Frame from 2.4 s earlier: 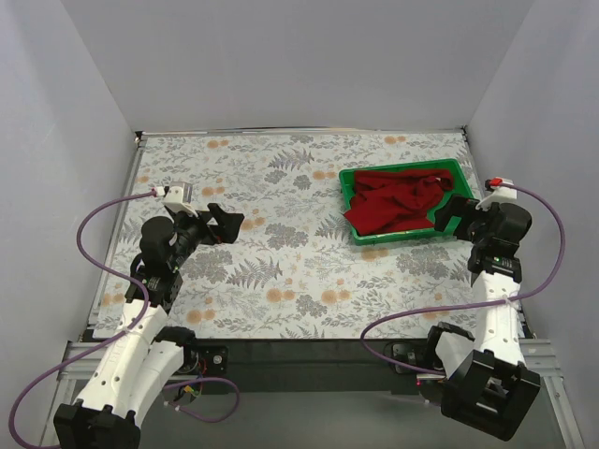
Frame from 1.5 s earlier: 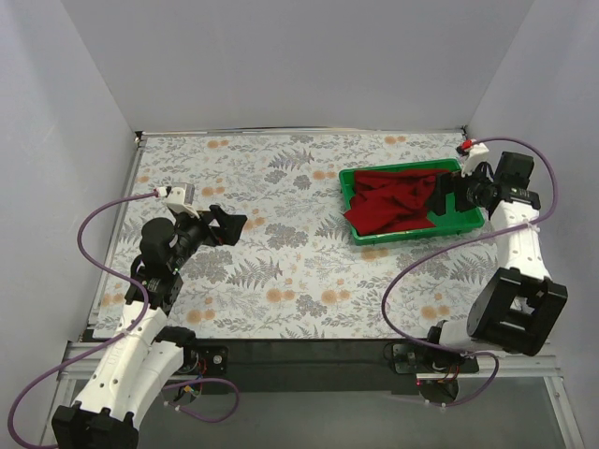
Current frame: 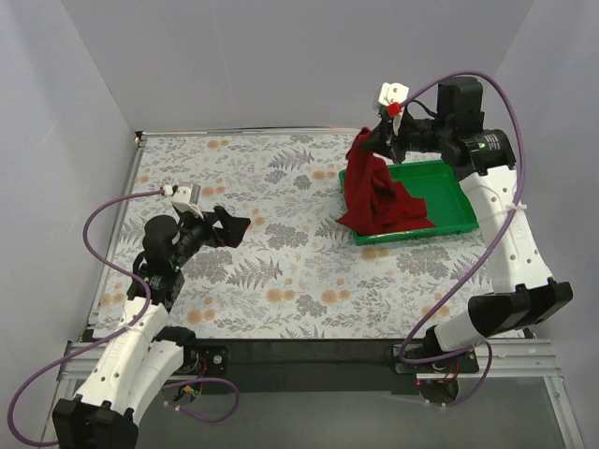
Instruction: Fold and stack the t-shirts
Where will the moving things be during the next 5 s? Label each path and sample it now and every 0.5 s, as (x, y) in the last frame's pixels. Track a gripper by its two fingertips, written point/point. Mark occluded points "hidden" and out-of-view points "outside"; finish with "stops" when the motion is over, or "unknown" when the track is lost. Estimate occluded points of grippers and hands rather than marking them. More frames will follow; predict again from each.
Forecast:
red t-shirt: (379, 195) (359, 218) (349, 228) (354, 230) (329, 185) (308, 182) (284, 190) (276, 226) (271, 253) stops
green plastic tray: (409, 201) (409, 201) (409, 201) (409, 201) (409, 201) (409, 201) (409, 201) (409, 201) (409, 201) (409, 201) (398, 192)
robot's left gripper: (221, 214)/(250, 219) (230, 212)/(257, 232) (277, 215)/(286, 246) (314, 225)/(315, 229) (264, 164)/(267, 169) (235, 147)/(238, 153) (235, 55)/(240, 60) (274, 113)/(278, 115) (257, 206)/(274, 209) (220, 208)/(256, 218) (213, 220)/(249, 231)
robot's right gripper: (358, 144)/(359, 141) (335, 176)/(335, 173) (331, 195)/(330, 192) (335, 198)/(335, 194) (370, 129)/(372, 126) (391, 102)/(393, 98) (351, 107)/(352, 103) (329, 184)/(330, 180) (372, 208)/(393, 185) (337, 210)/(358, 190) (353, 215)/(358, 209)

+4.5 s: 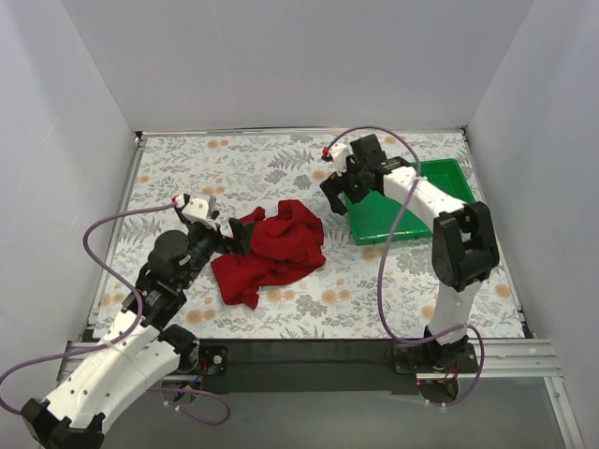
green plastic tray: (409, 201) (398, 192) (408, 193) (432, 201) (433, 201) (442, 200) (456, 195) (460, 193) stops
robot's left gripper: (219, 211)/(255, 222) (213, 220)/(249, 231) (214, 220)/(249, 232) (216, 220)/(251, 234) (216, 220)/(251, 234) (217, 220)/(252, 234) (219, 221)/(253, 235) (219, 221)/(253, 235) (228, 223)/(261, 239) (239, 218)/(269, 228) (238, 210)/(258, 210)
robot's right gripper: (335, 209)/(355, 190) (355, 215)/(360, 210) (389, 252)/(391, 247) (424, 250)/(436, 220) (380, 215)/(409, 204) (392, 212)/(407, 208) (410, 215)/(419, 211) (415, 209)/(434, 200) (393, 192)/(419, 169) (365, 258)/(372, 225) (365, 260)/(370, 226)

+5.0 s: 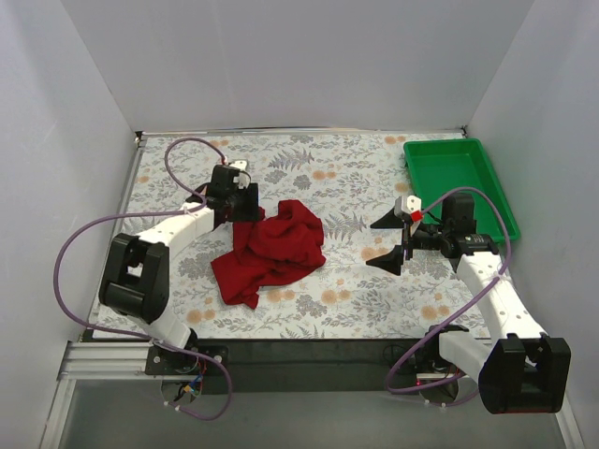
red t-shirt: (271, 251) (271, 251) (275, 241) (275, 241) (275, 243) (279, 228) (316, 152) (329, 229) (297, 254) (283, 266) (283, 265)
robot's left gripper: (242, 215)/(259, 215) (253, 216)/(256, 217) (257, 166)/(260, 167) (264, 170)/(267, 171) (260, 175)/(263, 177) (240, 158)/(243, 159) (188, 112)/(192, 117) (215, 156)/(218, 161) (205, 194)/(208, 193) (181, 236)/(184, 233) (163, 230)/(187, 210)
robot's right gripper: (365, 260)/(370, 226) (366, 259)/(371, 226) (366, 259)/(372, 225) (337, 229)/(339, 196) (308, 210)/(308, 189) (323, 170)/(324, 167) (432, 68)/(436, 63) (435, 67)/(439, 62) (284, 132)/(285, 129) (235, 187)/(251, 161) (326, 207)/(339, 179)

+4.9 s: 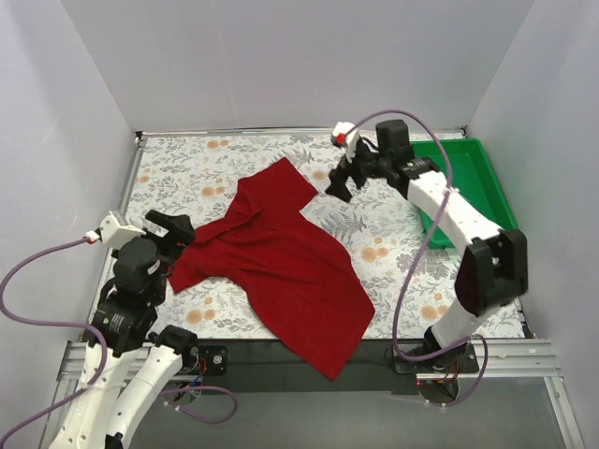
red t-shirt: (283, 265) (283, 265) (283, 265) (282, 264) (285, 249) (297, 210) (292, 209) (292, 209) (292, 209) (292, 208) (297, 203)
robot's left gripper: (163, 237)/(186, 215) (238, 207)/(261, 202) (247, 201)/(265, 199) (252, 207)/(255, 207) (210, 175)/(213, 174) (204, 168)/(214, 164) (208, 217)/(222, 207) (227, 279)/(237, 266) (235, 284)/(244, 272) (236, 276)/(239, 274) (225, 265)/(227, 263)
robot's right gripper: (323, 192)/(337, 164) (342, 258)/(350, 239) (350, 254)/(360, 239) (349, 257)/(358, 245) (347, 253)/(348, 252) (348, 173)/(361, 156) (373, 241)/(376, 214) (378, 244)/(383, 220) (381, 245)/(386, 222) (386, 243)/(390, 223) (392, 231)/(393, 229)

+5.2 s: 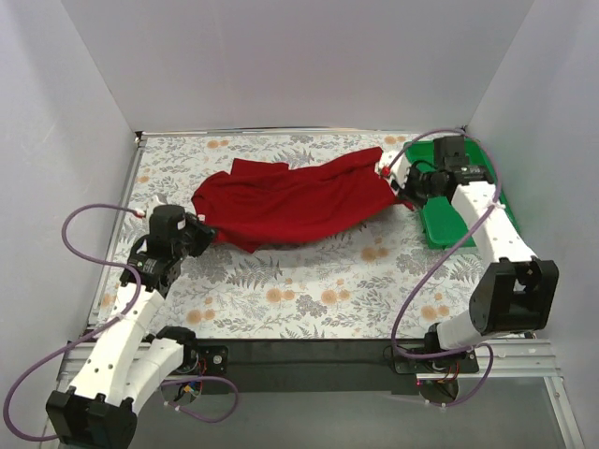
red t-shirt: (299, 200) (295, 203) (290, 206) (290, 217) (293, 233) (295, 248) stops
robot's left gripper: (214, 230)/(216, 227) (204, 68)/(205, 65) (187, 139)/(189, 138) (236, 268)/(238, 266) (234, 293)/(239, 286) (227, 230)/(246, 220) (231, 172)/(246, 179) (223, 168)/(234, 182) (227, 152)/(235, 169) (238, 158)/(244, 175) (248, 163)/(251, 175)
robot's right gripper: (395, 198)/(396, 195) (395, 60)/(398, 58) (417, 109)/(420, 106) (397, 277)/(397, 275) (405, 303)/(404, 285) (385, 235)/(392, 215) (380, 204)/(389, 188) (380, 210)/(388, 194) (376, 223)/(383, 208) stops

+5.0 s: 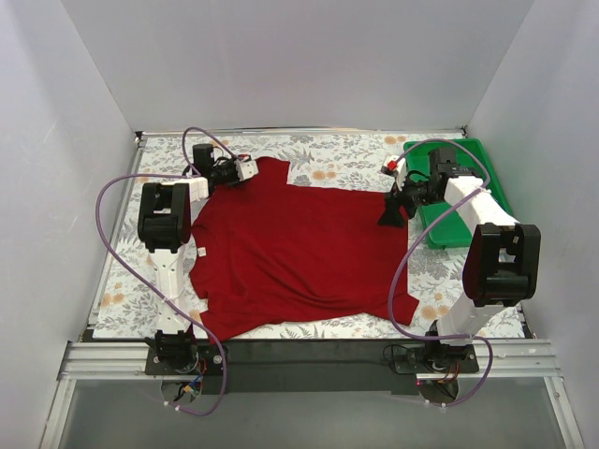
red t-shirt: (296, 252) (296, 252) (296, 252) (294, 252) (294, 251) (294, 251) (294, 231) (299, 166) (293, 148) (302, 171) (288, 219)
robot's left gripper: (248, 165)/(251, 174) (245, 161)/(246, 163) (244, 162)/(245, 164) (220, 164)/(221, 166) (219, 162)/(221, 164) (220, 161)/(221, 163) (219, 140)/(221, 142) (201, 70)/(204, 73) (184, 42)/(188, 45) (89, 6)/(98, 10) (165, 28)/(171, 31)
robot's right gripper: (378, 222)/(385, 207) (378, 223)/(385, 208) (388, 208)/(397, 193) (388, 193)/(397, 179) (387, 194)/(395, 183) (392, 191)/(394, 189) (386, 161)/(387, 159) (402, 91)/(405, 89) (420, 84)/(423, 81) (511, 62)/(517, 58) (431, 90)/(434, 87)

